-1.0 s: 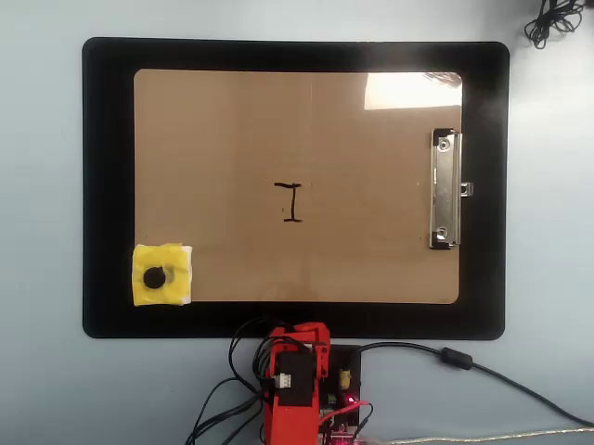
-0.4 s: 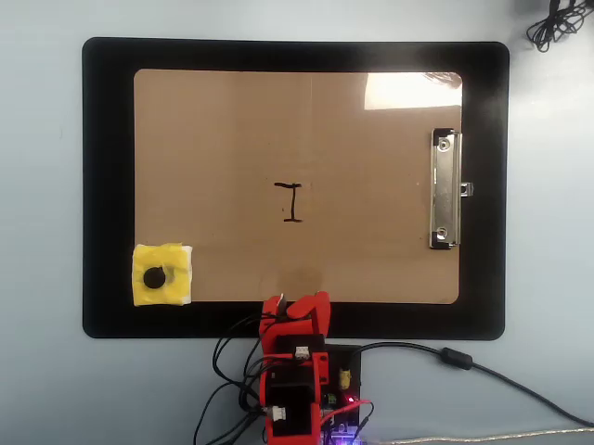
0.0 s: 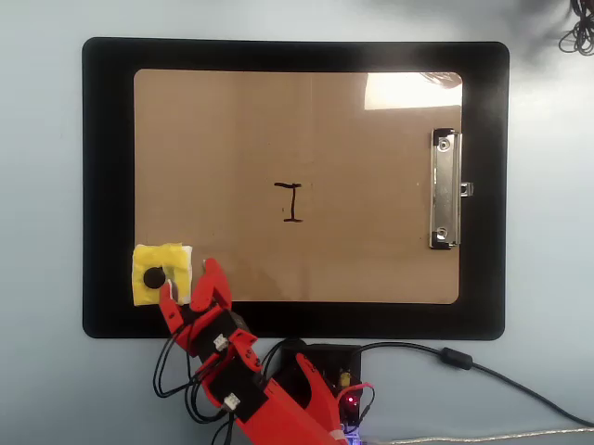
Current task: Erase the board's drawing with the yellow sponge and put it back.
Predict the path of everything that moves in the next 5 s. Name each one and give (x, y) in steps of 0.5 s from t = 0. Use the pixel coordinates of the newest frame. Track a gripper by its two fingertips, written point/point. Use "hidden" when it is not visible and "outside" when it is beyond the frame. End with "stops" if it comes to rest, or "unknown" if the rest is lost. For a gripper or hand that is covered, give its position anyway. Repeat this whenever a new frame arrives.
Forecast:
yellow sponge with black knob: (162, 274) (162, 274) (162, 273) (159, 275) (223, 262) (298, 236) (298, 223) (297, 230) (295, 204) (280, 197) (282, 232)
red robot gripper: (168, 282)/(210, 260) (140, 278)/(176, 250) (140, 281)/(171, 250) (141, 282)/(161, 259) (204, 260)/(232, 246) (283, 225)/(311, 225) (284, 212)/(311, 212) (286, 216)/(310, 216) (283, 190)/(308, 190) (267, 184)/(292, 182) (269, 219)/(293, 216)

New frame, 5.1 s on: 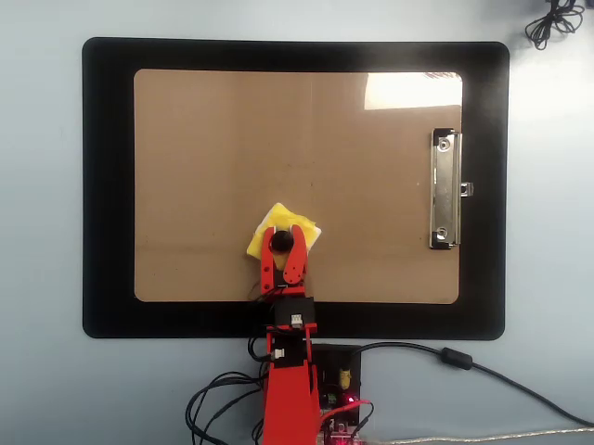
yellow sponge with black knob: (283, 241) (309, 242) (294, 252) (298, 251) (309, 241) (305, 234) (301, 228) (259, 238) (208, 252) (158, 267) (158, 260)
red robot gripper: (271, 228)/(294, 225) (298, 227)/(321, 228) (283, 238)/(307, 238) (287, 237)/(312, 237) (300, 225)/(324, 228) (295, 219)/(319, 221) (291, 213)/(314, 214) (246, 227)/(269, 221) (191, 245)/(214, 233) (136, 263)/(159, 244) (185, 272)/(214, 256)

